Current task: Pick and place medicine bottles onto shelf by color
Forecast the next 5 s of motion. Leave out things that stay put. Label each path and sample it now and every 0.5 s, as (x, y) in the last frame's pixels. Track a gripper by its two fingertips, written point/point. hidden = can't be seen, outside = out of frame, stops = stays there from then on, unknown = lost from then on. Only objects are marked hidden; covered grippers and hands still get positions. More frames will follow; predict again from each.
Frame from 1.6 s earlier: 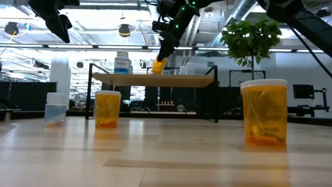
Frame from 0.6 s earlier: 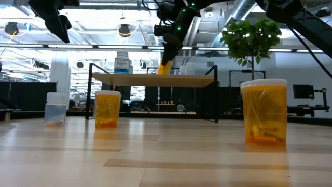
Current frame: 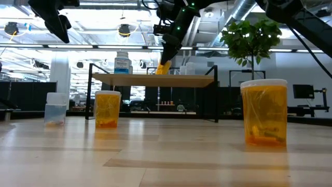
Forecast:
small amber pill bottle: (163, 69) (163, 69) (164, 69) (164, 69) (164, 69) (164, 69) (164, 69) (160, 69) (156, 69) stops
robot's left gripper: (67, 42)/(61, 34) (67, 42)/(61, 34) (67, 42)/(61, 34) (67, 42)/(61, 34) (68, 42)/(62, 33) (69, 42)/(63, 33) (69, 42)/(63, 33) (69, 42)/(63, 33) (69, 42)/(63, 33) (67, 34)/(58, 20) (74, 50)/(63, 38)
robot's right gripper: (160, 65)/(162, 65) (161, 65)/(164, 64) (155, 55)/(159, 54) (173, 47)/(176, 48) (173, 51)/(176, 50) (174, 58)/(175, 57) (173, 67)/(174, 67) (167, 66)/(168, 66) (163, 64)/(164, 63) (203, 23)/(202, 25) outside

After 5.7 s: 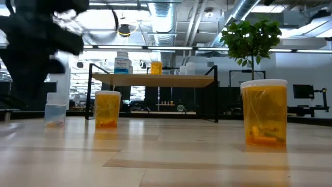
clear pill bottle: (56, 110) (60, 110) (92, 110) (120, 110) (152, 114) (188, 119) (196, 119) (201, 119) (196, 119) (193, 119) (196, 119)
robot's left gripper: (32, 96)/(25, 93) (44, 112)/(44, 112) (81, 105)/(81, 105) (97, 101)/(97, 101) (85, 107)/(85, 107) (76, 114)/(76, 114) (66, 109)/(54, 104) (105, 91)/(87, 87) (116, 87)/(96, 83) (121, 93)/(101, 94) (120, 99)/(97, 101)

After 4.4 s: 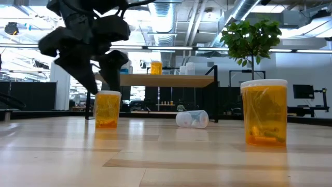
amber pill bottle with white lid: (107, 109) (107, 109) (107, 109) (107, 109) (117, 99) (134, 82) (151, 65) (154, 63) (155, 64) (154, 66) (153, 67)
robot's left gripper: (117, 94)/(95, 94) (122, 96)/(102, 98) (118, 113)/(98, 116) (117, 110)/(98, 112) (115, 109)/(103, 110) (150, 56)/(145, 54) (155, 58)/(155, 57) (154, 65)/(154, 66) (157, 66)/(157, 66) (155, 67)/(156, 67) (159, 60)/(161, 60)

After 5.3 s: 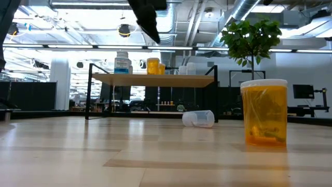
robot's left gripper: (159, 44)/(159, 42) (142, 61)/(140, 59) (150, 62)/(148, 62) (150, 66)/(147, 66) (124, 45)/(118, 38) (66, 35)/(54, 18) (62, 23)/(47, 4) (72, 22)/(58, 8) (66, 20)/(52, 7) (66, 20)/(52, 7) (68, 19)/(55, 6)
robot's right gripper: (267, 2)/(265, 4) (267, 2)/(265, 4) (266, 2)/(265, 4) (266, 1)/(265, 4) outside/(259, 0) (256, 21)/(252, 30) (283, 53)/(269, 70) (287, 36)/(265, 60) (272, 43)/(254, 61) (271, 49)/(251, 63) (275, 74)/(253, 79)

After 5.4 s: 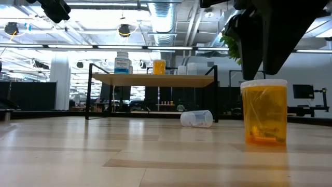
amber pill bottle with white lid: (265, 112) (264, 112) (264, 112) (246, 99) (227, 87) (188, 65) (155, 48) (161, 53) (166, 58) (169, 60) (172, 62)
robot's left gripper: (68, 19)/(54, 6) (68, 19)/(54, 6) (68, 19)/(54, 6) (68, 19)/(54, 6) (68, 19)/(54, 6) (70, 22)/(59, 11) stops
robot's right gripper: (270, 73)/(249, 79) (269, 91)/(247, 93) (270, 102)/(247, 101) (271, 105)/(249, 104) (240, 90)/(231, 92) (157, 29)/(155, 35) (153, 44)/(156, 48) (162, 53)/(165, 55) (163, 55)/(165, 57) (168, 58)/(169, 60) (170, 60)/(172, 61)

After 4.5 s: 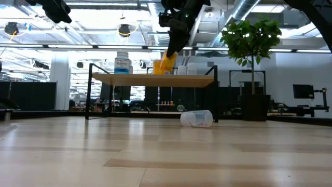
amber pill bottle with white lid: (169, 60) (172, 62) (172, 62) (172, 63) (171, 63) (170, 64) (170, 65) (170, 65) (170, 65) (168, 65) (163, 65)
robot's right gripper: (167, 58)/(169, 59) (171, 60)/(172, 61) (170, 59)/(172, 61) (169, 59)/(171, 61) (167, 58)/(169, 60) (166, 58)/(169, 60) (164, 56)/(167, 58) (176, 47)/(178, 50) (178, 60)/(180, 61) (178, 65)/(179, 65) (171, 74)/(172, 74)

